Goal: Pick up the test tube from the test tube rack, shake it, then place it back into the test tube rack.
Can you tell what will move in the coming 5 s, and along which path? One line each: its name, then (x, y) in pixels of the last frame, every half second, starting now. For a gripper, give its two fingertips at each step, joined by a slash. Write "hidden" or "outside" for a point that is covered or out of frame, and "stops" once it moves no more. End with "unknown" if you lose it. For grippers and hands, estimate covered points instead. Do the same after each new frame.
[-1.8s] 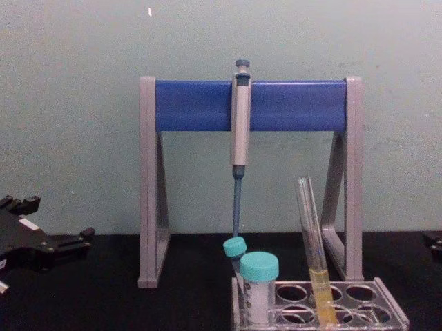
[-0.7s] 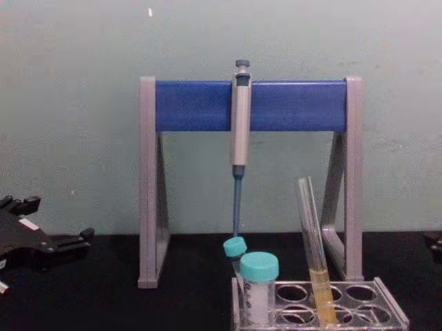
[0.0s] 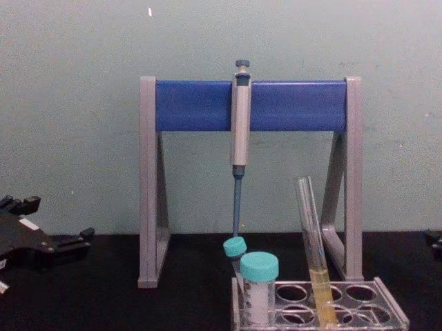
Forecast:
glass test tube with yellow liquid: (317, 261) (317, 261) (317, 261) (317, 261) (317, 261) (317, 261) (317, 261) (317, 261) (318, 257) (320, 246) (322, 236)
robot's right gripper: (432, 237)/outside (423, 206)/outside (369, 197)/(415, 172) (321, 209)/(361, 186) (291, 224)/(331, 201) (285, 228)/(326, 205) (286, 226)/(327, 203) (286, 225)/(325, 204) (294, 220)/(317, 208) (303, 217)/(312, 211) (303, 216)/(312, 211)

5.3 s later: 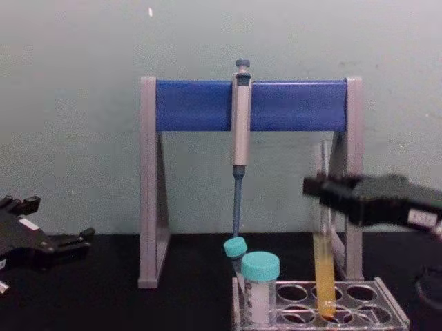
glass test tube with yellow liquid: (323, 230) (332, 198) (340, 165) (344, 153) (374, 172) (392, 156) (357, 141) (378, 164) (379, 165) (341, 150) (350, 169)
robot's right gripper: (308, 185)/(318, 180) (336, 107)/(346, 104) (339, 111)/(350, 107) (331, 102)/(341, 99) (369, 129)/(375, 125) (377, 110)/(387, 103) (347, 84)/(356, 83) (370, 122)/(376, 119) (372, 127)/(381, 122) (332, 101)/(342, 98) (323, 107)/(328, 106)

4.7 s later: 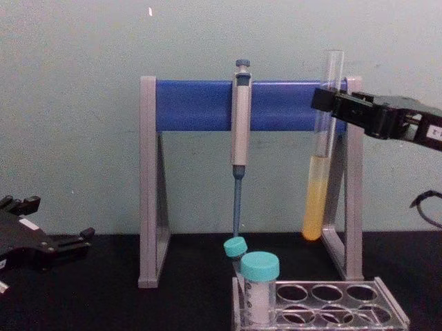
glass test tube with yellow liquid: (323, 145) (368, 184) (363, 175) (345, 153) (329, 159) (371, 170) (358, 171) (354, 169) (349, 170) (339, 188) (332, 206)
robot's right gripper: (318, 96)/(326, 95) (348, 129)/(351, 127) (379, 142)/(386, 136) (338, 111)/(346, 107) (322, 105)/(328, 103) (364, 121)/(370, 118) (350, 124)/(357, 120) (345, 122)/(352, 119) (343, 120)/(350, 116) (330, 141)/(337, 137) (321, 161)/(328, 157)

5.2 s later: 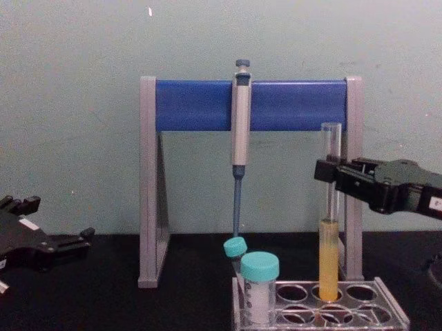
glass test tube with yellow liquid: (329, 212) (326, 228) (323, 243) (323, 251) (323, 256) (323, 258) (323, 259) (322, 259) (318, 260) stops
robot's right gripper: (319, 167)/(327, 162) (315, 182)/(322, 178) (310, 199)/(317, 193) (308, 208)/(315, 203) (307, 214)/(314, 208) (307, 218)/(314, 212) (307, 218)/(314, 212) (307, 218)/(314, 212) (307, 218)/(314, 211) (297, 223)/(319, 205) (294, 228)/(324, 202)

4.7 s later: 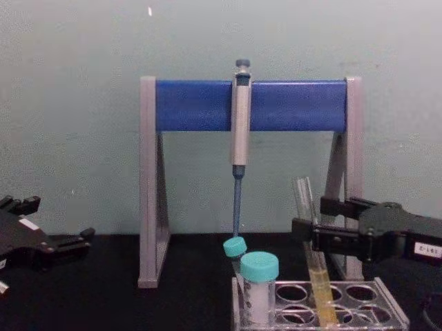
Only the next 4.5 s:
robot's right gripper: (295, 226)/(322, 204) (294, 228)/(324, 202) (304, 195)/(337, 174) (364, 149)/(416, 133) (381, 242)/(434, 225) (386, 252)/(439, 236) stops

